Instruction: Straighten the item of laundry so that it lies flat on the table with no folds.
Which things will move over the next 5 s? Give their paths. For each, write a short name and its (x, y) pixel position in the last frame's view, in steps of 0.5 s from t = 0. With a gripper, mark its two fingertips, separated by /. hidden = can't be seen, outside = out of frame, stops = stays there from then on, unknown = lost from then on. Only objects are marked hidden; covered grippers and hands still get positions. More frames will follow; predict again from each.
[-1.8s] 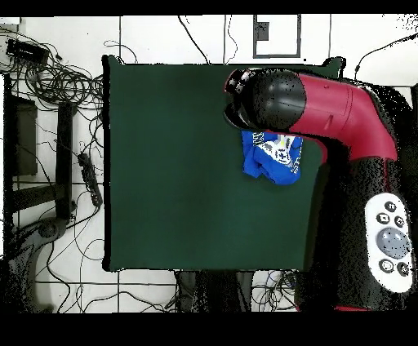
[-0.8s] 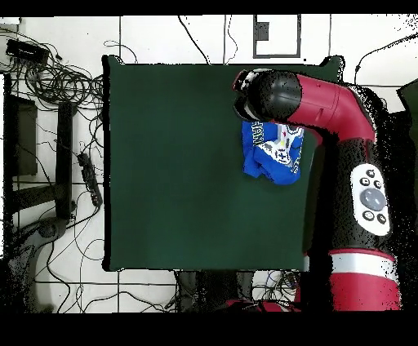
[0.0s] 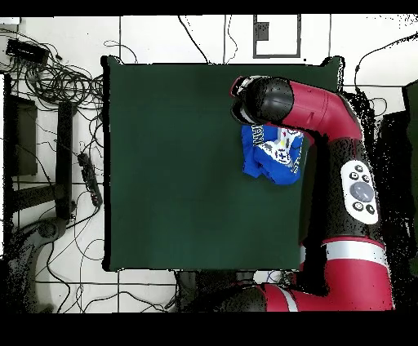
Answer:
gripper: (248, 90)/(260, 99) (249, 84)/(261, 92) (246, 78)/(257, 87) (241, 84)/(251, 92) (237, 83)/(248, 91) (239, 83)/(249, 91) (243, 84)/(253, 91) (244, 84)/(254, 91) (256, 88)/(266, 96) (275, 102)/(285, 110) (271, 115)/(281, 122)

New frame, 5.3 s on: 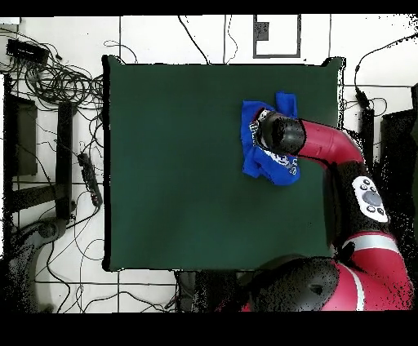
blue printed T-shirt: (270, 140) (269, 140) (269, 140) (269, 140) (269, 139) (267, 137) (266, 134) (264, 132) (256, 127) (238, 118) (224, 113)
gripper: (264, 116)/(274, 123) (254, 113)/(264, 120) (255, 112)/(265, 119) (255, 114)/(265, 120) (252, 111)/(262, 118) (247, 107)/(254, 112) (248, 106)/(248, 106) (248, 105)/(248, 105) (238, 103)/(238, 103) (214, 100)/(214, 100) (199, 103)/(199, 103)

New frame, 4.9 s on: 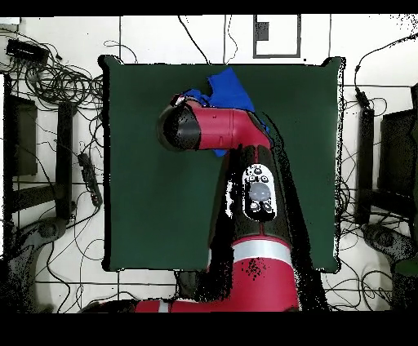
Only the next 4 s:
gripper: (200, 102)/(200, 102) (194, 101)/(204, 108) (197, 102)/(209, 110) (208, 101)/(219, 109) (232, 102)/(243, 111) (238, 110)/(249, 119) (234, 119)/(244, 128) (230, 123)/(240, 131) (221, 123)/(231, 131)

